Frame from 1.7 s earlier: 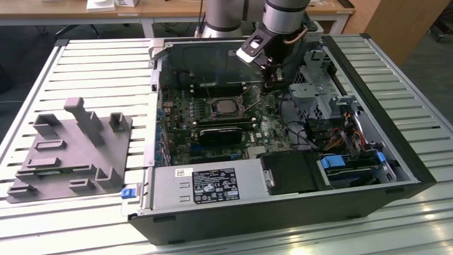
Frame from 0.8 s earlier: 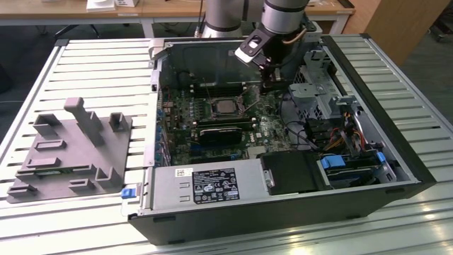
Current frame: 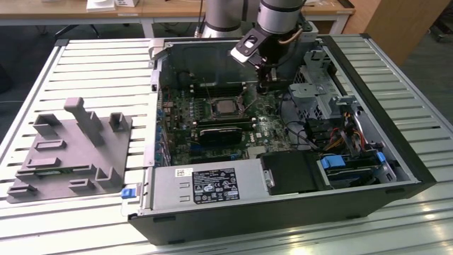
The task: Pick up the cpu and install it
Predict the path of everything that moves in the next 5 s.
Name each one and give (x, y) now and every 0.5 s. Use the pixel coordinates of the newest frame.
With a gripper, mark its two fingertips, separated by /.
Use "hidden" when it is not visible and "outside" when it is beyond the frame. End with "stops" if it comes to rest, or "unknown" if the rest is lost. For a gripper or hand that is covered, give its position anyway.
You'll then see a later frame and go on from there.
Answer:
metal CPU socket load plate: (246, 98) (245, 97) (243, 97) (243, 96) (242, 96) (241, 96) (240, 96) (239, 96) stops
gripper: (260, 96)/(260, 96) (257, 96)/(257, 96) (255, 96)/(255, 96) (254, 97)/(254, 96) (253, 97)/(253, 97) (251, 97)/(251, 97) (249, 98)/(249, 98) (247, 99)/(247, 99) (245, 100)/(245, 99) (243, 100)/(243, 100) (241, 101)/(241, 101)

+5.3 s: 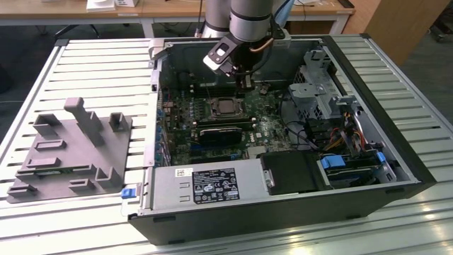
metal CPU socket load plate: (235, 96) (234, 97) (232, 98) (230, 100) (229, 101) (228, 103) (227, 105) stops
gripper: (239, 102)/(239, 101) (238, 102)/(238, 102) (233, 103)/(233, 103) (230, 105)/(230, 104) (227, 106)/(227, 106) (222, 107)/(222, 107) stops

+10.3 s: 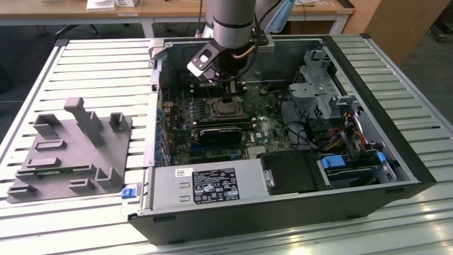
gripper: (227, 106)/(227, 106) (227, 105)/(227, 105) (227, 105)/(227, 105) (227, 104)/(227, 104) (227, 103)/(227, 103) (227, 103)/(227, 102) (227, 100)/(227, 100) (228, 97)/(228, 97) (228, 93)/(228, 93) stops

